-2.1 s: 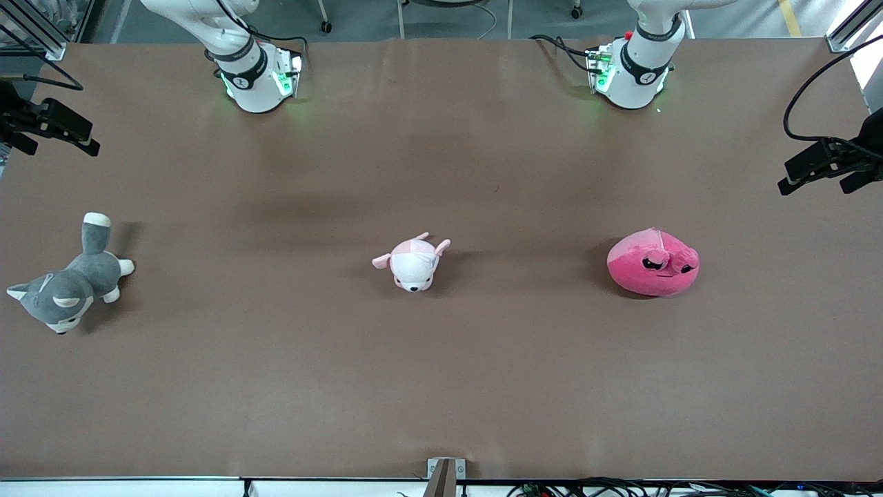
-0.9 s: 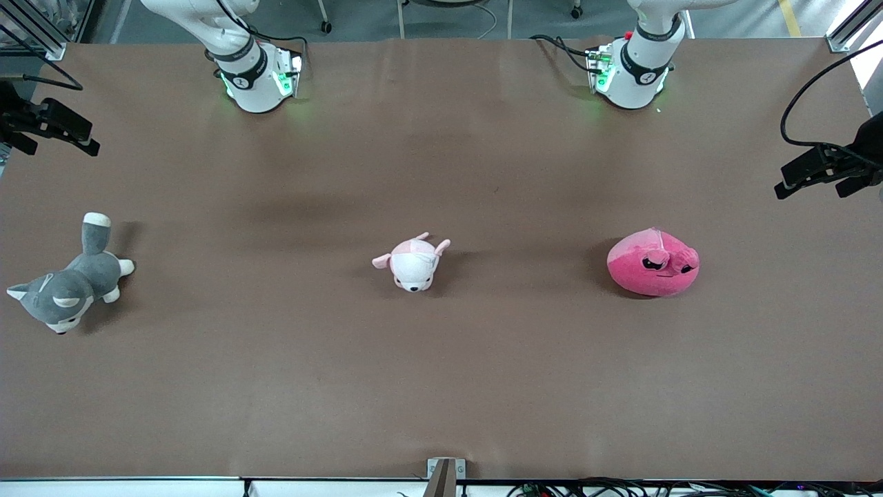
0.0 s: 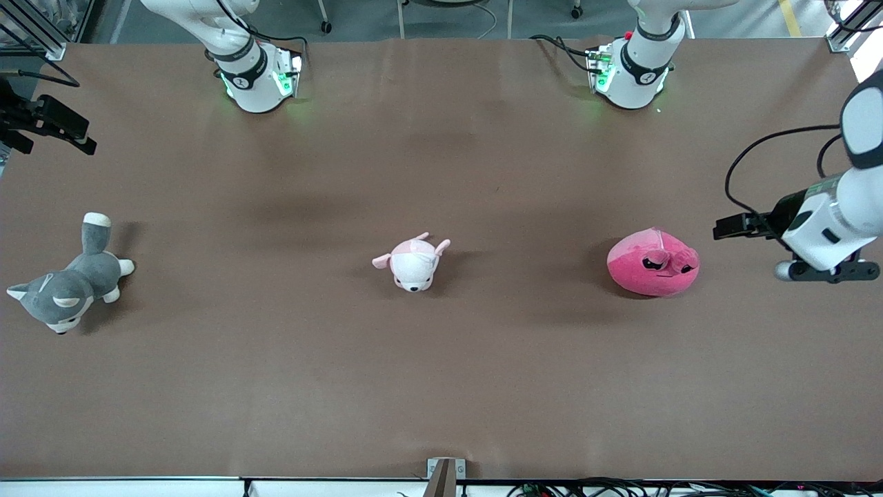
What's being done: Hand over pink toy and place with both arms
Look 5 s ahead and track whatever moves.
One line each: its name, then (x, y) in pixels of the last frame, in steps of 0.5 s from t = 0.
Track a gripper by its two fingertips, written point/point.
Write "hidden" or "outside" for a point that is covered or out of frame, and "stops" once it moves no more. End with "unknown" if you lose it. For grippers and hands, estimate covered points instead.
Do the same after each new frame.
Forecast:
bright pink round plush toy: (653, 262) (653, 262) (653, 262) (653, 262) (651, 262) (636, 260) (554, 220) (438, 169) (386, 168) (367, 172) (366, 174)
robot's left gripper: (717, 234)/(765, 234) (693, 253)/(736, 252) (678, 263)/(719, 259) (674, 264)/(707, 261) (681, 262)/(686, 261) (670, 259)/(674, 258) (571, 196)/(576, 195) (449, 137)/(454, 136) (388, 141)/(393, 140) (362, 145)/(367, 144) (361, 146)/(366, 145)
robot's right gripper: (34, 149)/(92, 149) (30, 149)/(89, 149) (31, 149)/(89, 149) (31, 149)/(88, 148) (31, 148)/(89, 148) (32, 147)/(90, 147) (47, 186)/(100, 188) (86, 208)/(127, 223) (193, 169)/(225, 203) (281, 134)/(309, 173) (304, 127)/(331, 162)

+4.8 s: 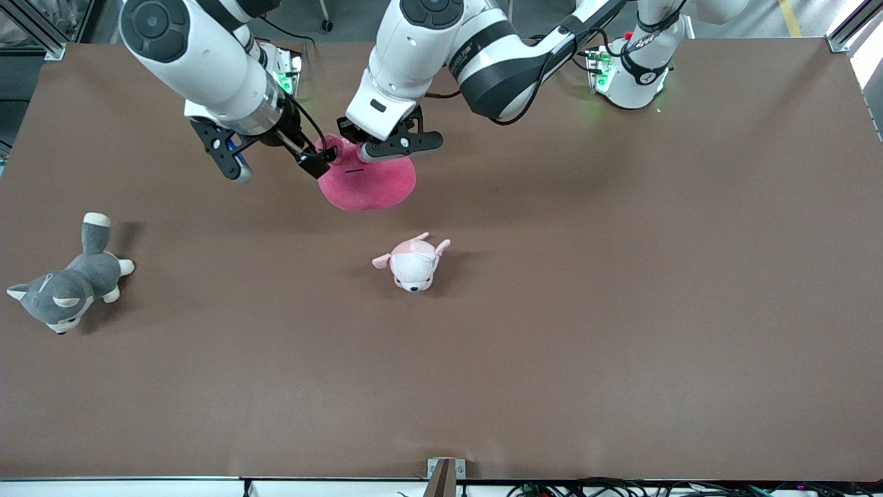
bright pink round plush toy: (366, 174) (366, 174) (368, 171) (370, 174) (317, 189) (278, 232) (261, 253) (250, 258) (243, 261) stops
robot's left gripper: (361, 146)/(366, 145) (361, 146)/(366, 145) (361, 146)/(366, 145) (360, 147)/(366, 146) (347, 136)/(382, 132) (447, 98)/(503, 99) (554, 78)/(614, 82) (662, 115)/(722, 118) (735, 150)/(794, 152) (746, 152)/(806, 154) (753, 165)/(811, 166)
robot's right gripper: (299, 129)/(327, 165) (310, 126)/(336, 159) (330, 138)/(341, 151) (333, 143)/(337, 148) (301, 163)/(305, 168) (249, 214)/(253, 218) (228, 238)/(231, 241) (205, 244)/(223, 258) (139, 269)/(180, 275) (92, 238)/(141, 243) (73, 230)/(124, 234)

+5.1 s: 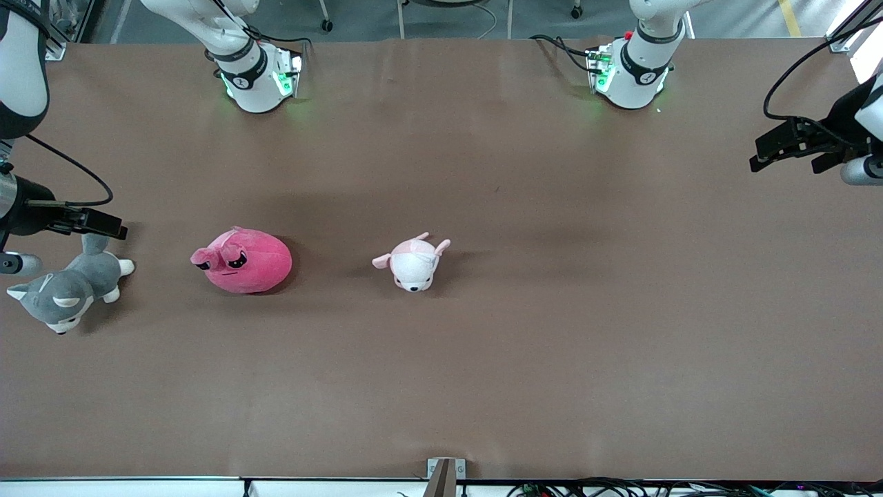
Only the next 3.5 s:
robot's left gripper: (753, 167)/(811, 168) (763, 173)/(819, 173) (763, 173)/(820, 173) (769, 173)/(826, 172) (780, 160)/(840, 159) (782, 159)/(843, 160) (783, 160)/(844, 161) (780, 167)/(840, 168)
robot's right gripper: (74, 231)/(124, 234) (87, 222)/(138, 224) (67, 176)/(121, 178) (50, 152)/(106, 153) (45, 148)/(102, 149) stops

